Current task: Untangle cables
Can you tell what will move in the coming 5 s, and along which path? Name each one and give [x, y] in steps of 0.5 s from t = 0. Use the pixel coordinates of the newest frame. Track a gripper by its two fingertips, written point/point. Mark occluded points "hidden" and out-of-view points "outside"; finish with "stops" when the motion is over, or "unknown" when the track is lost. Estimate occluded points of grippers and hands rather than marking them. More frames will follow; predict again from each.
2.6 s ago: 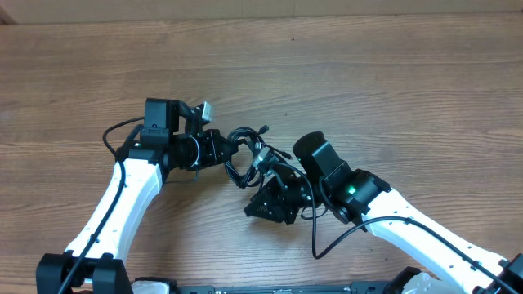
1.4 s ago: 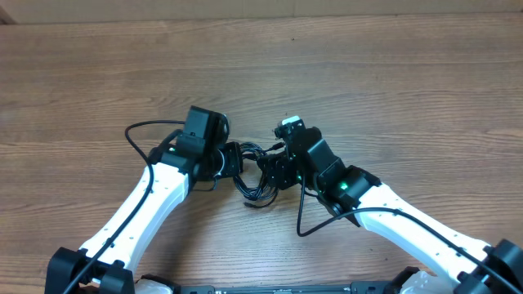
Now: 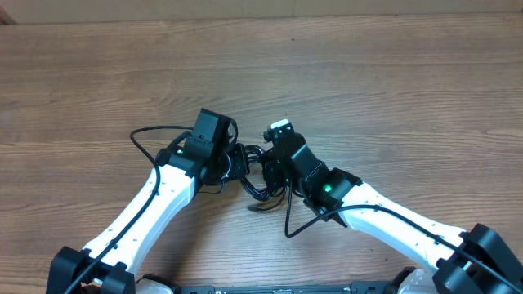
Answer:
coiled black cable bundle: [262, 174] [256, 167] [256, 165] [256, 163] [258, 163] [240, 151] [237, 151] [238, 156] [240, 160] [247, 162] [253, 161]
robot's left gripper: [243, 165]/[244, 165] [232, 161]/[233, 161] [230, 156]/[231, 156] [231, 154]/[232, 153] [239, 153]/[240, 153] [218, 146]/[219, 146] [214, 145]/[214, 145] [210, 157]/[210, 156] [215, 159]/[216, 158] [232, 159]/[232, 158] [237, 154]/[237, 154]
robot's right gripper: [266, 156]/[268, 156] [276, 156]/[278, 155] [278, 172]/[299, 176] [268, 164]/[294, 163] [274, 170]/[296, 168] [301, 167]/[320, 174] [299, 165]/[321, 174] [268, 187]/[296, 189] [253, 183]/[269, 180] [261, 176]/[266, 175] [266, 177]/[268, 177]

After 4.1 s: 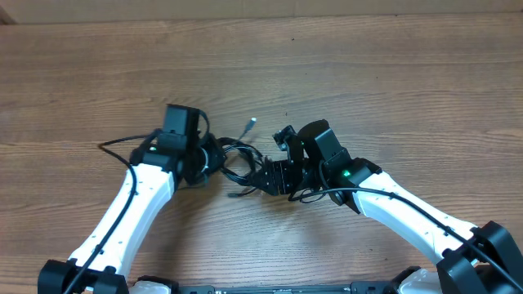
coiled black cable bundle: [240, 161] [248, 162] [255, 159] [261, 152] [260, 151] [257, 169] [253, 184] [250, 189] stops
robot's left gripper: [221, 158]/[222, 157] [232, 158]/[232, 158] [240, 154]/[240, 153] [257, 146]/[257, 145] [247, 136]/[247, 136] [236, 149]/[236, 149] [220, 156]/[222, 150] [208, 188]/[224, 167] [219, 202]/[226, 191] [231, 205]/[242, 190] [236, 199]/[237, 197]
robot's right gripper: [252, 181]/[266, 178] [263, 174]/[267, 174] [266, 178]/[269, 178] [268, 173]/[268, 173] [272, 169]/[272, 169] [272, 180]/[272, 180] [275, 201]/[283, 205] stops

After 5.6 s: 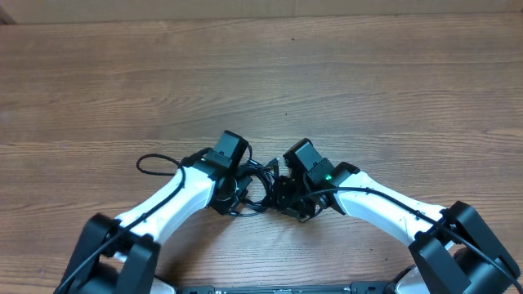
coiled black cable bundle: [254, 187] [254, 169] [251, 157] [245, 155] [251, 156] [249, 166] [244, 177] [241, 184] stops
robot's left gripper: [237, 195]/[237, 194] [233, 172]/[234, 171] [232, 158]/[232, 158] [224, 156]/[224, 156] [231, 159]/[231, 159] [236, 160]/[237, 160] [238, 148]/[238, 148] [221, 167]/[230, 164] [203, 185]/[218, 175] [211, 192]/[227, 185] [218, 186]/[220, 185]
robot's right gripper: [265, 205]/[277, 209] [264, 213]/[269, 214] [264, 188]/[284, 192] [271, 170]/[283, 177] [261, 168]/[271, 175] [255, 182]/[263, 189] [264, 192]/[272, 200] [267, 193]/[279, 203] [267, 190]/[290, 210] [268, 188]/[295, 210] [270, 186]/[298, 209]

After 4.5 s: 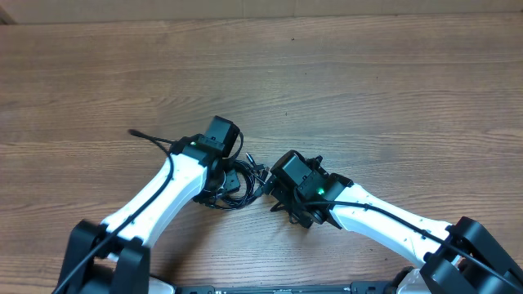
coiled black cable bundle: [238, 184] [238, 183] [239, 178] [243, 173] [246, 175] [252, 174] [258, 172] [257, 169] [252, 183] [248, 197] [245, 196]
robot's left gripper: [211, 192]/[227, 185] [218, 186]/[220, 185] [221, 181]/[222, 180] [222, 176]/[223, 175] [228, 178]/[229, 178] [237, 176]/[238, 175] [245, 173]/[246, 173] [240, 157]/[240, 157] [233, 150]/[233, 149] [214, 125]/[214, 124] [203, 155]/[217, 131]
robot's right gripper: [268, 188]/[295, 210] [270, 186]/[298, 209] [266, 192]/[291, 213] [244, 195]/[257, 205] [249, 184]/[254, 189] [260, 187]/[261, 189] [269, 193]/[269, 193] [268, 180]/[268, 180] [264, 179]/[264, 179] [268, 212]/[268, 212] [262, 200]/[262, 200]

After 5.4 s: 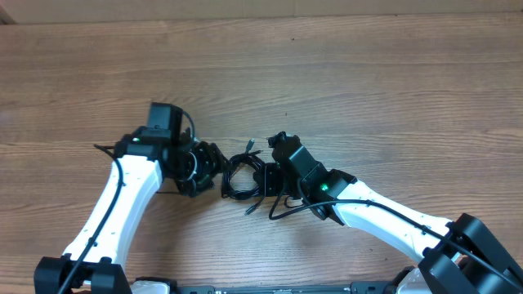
coiled black cable bundle: [244, 176] [246, 179] [248, 180] [249, 182] [249, 174] [251, 142] [233, 155] [235, 164] [241, 164] [246, 162] [247, 160]
robot's left gripper: [214, 182]/[231, 166] [211, 214]/[231, 179] [228, 215]/[244, 180] [238, 206]/[247, 186] [239, 184]/[240, 183] [236, 147]/[236, 146] [218, 170]/[218, 169] [220, 172]/[221, 172] [226, 170]/[227, 170] [234, 169]/[235, 169] [238, 166]/[239, 166]
robot's right gripper: [257, 176]/[257, 176] [262, 175]/[262, 175] [264, 176]/[264, 176] [262, 178]/[262, 178] [269, 186]/[269, 186] [279, 189]/[279, 189] [265, 186]/[281, 190] [253, 179]/[267, 181] [256, 174]/[268, 176] [256, 174]/[265, 176] [263, 174]/[263, 174]

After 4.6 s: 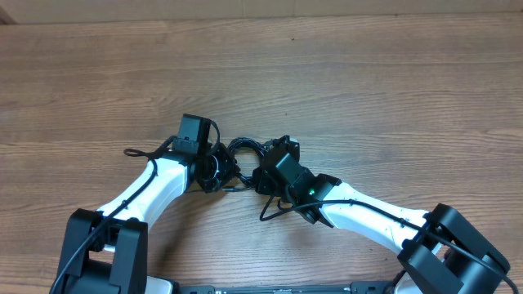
coiled black cable bundle: [247, 162] [248, 159] [241, 156] [242, 158] [245, 148] [248, 142] [250, 127] [245, 115] [242, 131] [244, 140] [244, 140]
robot's left gripper: [235, 169]/[236, 169] [238, 166]/[239, 166] [236, 160]/[236, 160] [237, 159]/[237, 158] [239, 136]/[239, 135] [241, 132]/[241, 131] [241, 108]/[241, 108] [237, 128]/[237, 128] [233, 147]/[238, 140] [222, 176]/[235, 154] [245, 161]/[255, 143]
robot's right gripper: [256, 174]/[264, 175] [263, 174]/[263, 174] [266, 170]/[266, 170] [266, 169]/[266, 169] [265, 159]/[265, 159] [263, 159]/[263, 159] [253, 193]/[253, 193] [256, 188]/[263, 191] [259, 184]/[270, 189] [257, 183]/[272, 189] [278, 182]/[296, 193]

